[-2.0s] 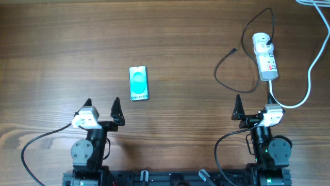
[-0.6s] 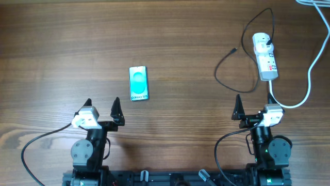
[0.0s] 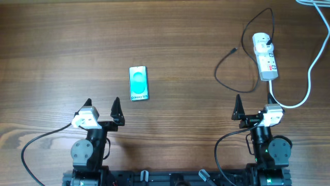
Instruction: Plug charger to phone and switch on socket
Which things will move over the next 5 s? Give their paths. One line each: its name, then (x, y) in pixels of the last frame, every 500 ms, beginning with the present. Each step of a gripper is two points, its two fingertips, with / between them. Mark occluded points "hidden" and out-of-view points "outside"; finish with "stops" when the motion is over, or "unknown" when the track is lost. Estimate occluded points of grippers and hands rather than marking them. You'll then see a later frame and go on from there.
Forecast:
robot's left gripper: (91, 99)/(116, 98) (93, 99)/(119, 99) (83, 60)/(114, 58) (112, 58)/(140, 56) (122, 72)/(147, 69) (125, 81)/(148, 80) (130, 85)/(152, 84) (129, 86)/(152, 84) (129, 86)/(149, 83) (129, 85)/(150, 83) (132, 85)/(145, 83)

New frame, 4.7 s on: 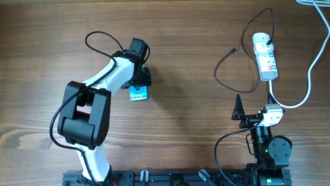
blue Galaxy phone: (138, 83) (137, 83) (136, 83) (144, 85) (159, 89) (167, 84) (173, 76) (177, 70) (175, 69) (172, 68) (171, 67)
robot's left gripper: (131, 85)/(147, 83) (132, 85)/(145, 84) (130, 83)/(144, 82) (138, 88)/(152, 85) (154, 93)/(167, 88) (165, 86)/(177, 78) (172, 80)/(181, 68) (171, 74)/(180, 63) (165, 71)/(175, 60) stops
robot's right gripper: (238, 95)/(267, 93) (238, 95)/(267, 93) (238, 95)/(267, 93) (238, 95)/(267, 93) (238, 95)/(267, 93) (238, 94)/(254, 96) (228, 96)/(239, 103) (188, 92)/(206, 91) (166, 79)/(185, 78) (167, 69)/(180, 70) (166, 68)/(176, 70)

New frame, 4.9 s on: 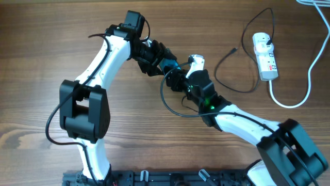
blue Galaxy phone: (171, 67) (171, 68) (171, 69) (172, 70) (174, 71) (162, 72) (158, 61) (160, 56) (163, 51) (134, 60) (138, 65)
robot's left gripper: (165, 71)/(175, 60) (167, 74)/(177, 63) (166, 74)/(176, 63) (168, 73)/(176, 63) (145, 81)/(159, 67) (110, 74)/(123, 56) (147, 64)/(157, 52) (154, 54)/(158, 49) (159, 46)/(159, 45) (127, 55)/(128, 55) (128, 57)/(129, 56)
robot's right gripper: (166, 67)/(177, 69) (168, 67)/(174, 68) (169, 70)/(171, 71) (169, 72)/(170, 72) (177, 72)/(178, 72) (162, 74)/(162, 75) (158, 62)/(158, 62) (160, 57)/(160, 57) (164, 51)/(162, 56) (167, 65)/(177, 80) (214, 38)/(234, 54)

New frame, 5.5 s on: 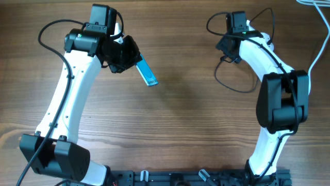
blue Galaxy phone: (145, 68) (145, 68) (143, 67) (124, 43) (129, 37) (121, 33) (79, 27) (75, 29) (110, 32) (133, 37) (144, 40)
black charger cable: (247, 53) (247, 53) (245, 54) (227, 58) (212, 60) (215, 56) (236, 51) (237, 58) (220, 62) (215, 63) (215, 63)
robot's left gripper: (140, 60)/(140, 59) (140, 60)/(140, 59) (137, 59)/(138, 58) (122, 34)/(123, 34) (130, 26)/(130, 26) (128, 24)/(128, 24) (75, 18)/(75, 18) (71, 22)/(71, 21) (110, 23)/(110, 23) (134, 28)/(134, 28) (147, 32)/(147, 32)
robot's right gripper: (224, 46)/(235, 54) (228, 50)/(233, 54) (212, 55)/(213, 55) (168, 76)/(168, 76) (148, 79)/(148, 79) (142, 69)/(142, 69) (188, 41)/(188, 41) (227, 67)/(228, 67) (161, 85)/(161, 85) (157, 85)/(157, 85) (156, 83)/(156, 83)

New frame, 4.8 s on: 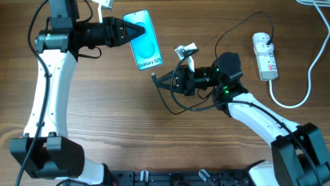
blue Galaxy phone: (142, 40) (147, 41) (147, 41) (146, 41) (146, 40) (142, 38) (143, 37) (143, 41) (144, 46) (146, 52) (148, 55)
robot's left gripper: (143, 31)/(143, 31) (148, 32)/(148, 32) (148, 32)/(148, 32) (148, 32)/(148, 32) (147, 32)/(148, 32) (148, 30)/(148, 30) (143, 28)/(143, 28) (144, 33)/(144, 33) (146, 39)/(146, 39) (147, 45)/(148, 45) (150, 47)/(150, 47)
robot's right gripper: (156, 83)/(156, 83) (156, 82)/(156, 81) (159, 79)/(159, 79) (159, 78)/(159, 78) (157, 76)/(157, 76) (157, 77)/(157, 75) (155, 79)/(155, 77) (152, 80)/(152, 80) (151, 85)/(151, 85) (152, 91)/(152, 91) (152, 92)/(152, 92)

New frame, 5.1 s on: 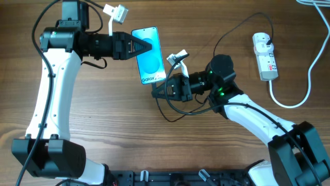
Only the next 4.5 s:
blue Galaxy phone: (148, 55) (151, 57) (151, 54) (144, 54) (162, 65) (168, 72) (169, 76) stops
black charger cable: (213, 67) (214, 68) (214, 66) (213, 65) (218, 68) (221, 69) stops
robot's left gripper: (151, 48)/(151, 48) (154, 51)/(154, 51) (152, 45)/(152, 45) (134, 46)/(134, 46) (169, 56)/(169, 56) (169, 68)/(170, 68) (170, 71)/(171, 71) (168, 73)/(170, 72) (165, 73)/(168, 72) (165, 73)/(169, 72)
robot's right gripper: (153, 93)/(153, 93) (154, 94)/(154, 94) (155, 77)/(155, 76) (168, 65)/(174, 64) (212, 70)/(229, 70) (218, 78)/(235, 79) (217, 78)/(236, 79) stops

